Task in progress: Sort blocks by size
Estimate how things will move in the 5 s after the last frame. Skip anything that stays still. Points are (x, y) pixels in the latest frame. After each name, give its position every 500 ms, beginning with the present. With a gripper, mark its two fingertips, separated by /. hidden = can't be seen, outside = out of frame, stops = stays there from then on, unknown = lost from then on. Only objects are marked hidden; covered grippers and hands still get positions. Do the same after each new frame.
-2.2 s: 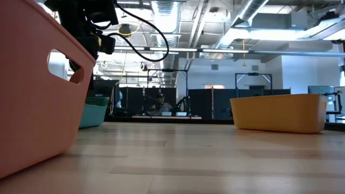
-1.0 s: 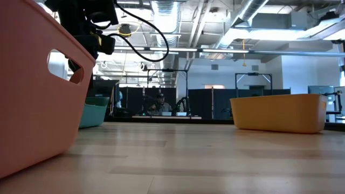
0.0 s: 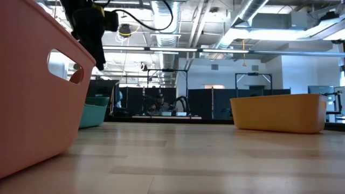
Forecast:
robot's left gripper: (102, 67)/(103, 62) (104, 59)/(105, 49) (102, 51)/(99, 38) (122, 24)/(115, 3) (134, 0)/outside outside outside outside outside outside outside

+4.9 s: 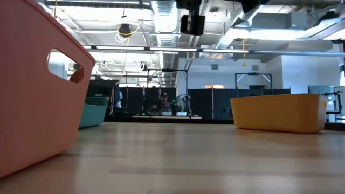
green block: hidden hidden hidden hidden hidden hidden hidden (66, 32) (65, 56) (64, 75) hidden
robot's left gripper: outside outside outside outside outside outside outside (71, 17)/(69, 14) (63, 60)/(61, 60) (72, 68)/(70, 68) (77, 69)/(74, 66)
robot's right gripper: outside outside outside outside outside outside outside outside outside/(312, 19) outside outside

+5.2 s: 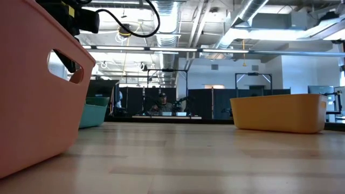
robot's left gripper: (74, 69)/(71, 65) (74, 67)/(71, 62) (74, 67)/(70, 62) (74, 67)/(70, 61) (74, 67)/(70, 61) (74, 67)/(70, 61) (75, 65)/(71, 59) (94, 36)/(89, 26) (104, 4)/outside outside outside
robot's right gripper: outside outside outside outside outside outside outside outside (250, 32)/(248, 65) outside/(167, 10) outside

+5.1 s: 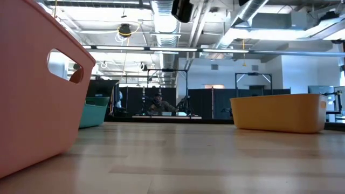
red block: hidden hidden hidden hidden hidden (68, 33) (64, 57) hidden hidden hidden hidden
robot's left gripper: outside outside outside outside outside (88, 18)/(84, 15) (65, 54)/(63, 53) (56, 77)/(55, 77) (55, 81)/(53, 81) (58, 81)/(54, 80) (86, 26)/(84, 17)
robot's right gripper: outside outside outside outside outside outside/(160, 4) outside/(178, 6) outside outside outside outside

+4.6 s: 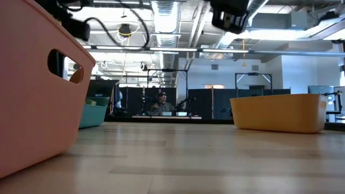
robot's left gripper: (60, 78)/(56, 77) (84, 15)/(81, 4) outside (87, 16)/(83, 5) (86, 48)/(82, 38) (89, 50)/(84, 41) (86, 49)/(79, 40) stops
robot's right gripper: outside outside outside (264, 14)/(259, 35) (265, 48)/(261, 65) (259, 54)/(258, 67) (259, 62)/(259, 74) (261, 76)/(262, 85) (263, 81)/(264, 89) stops

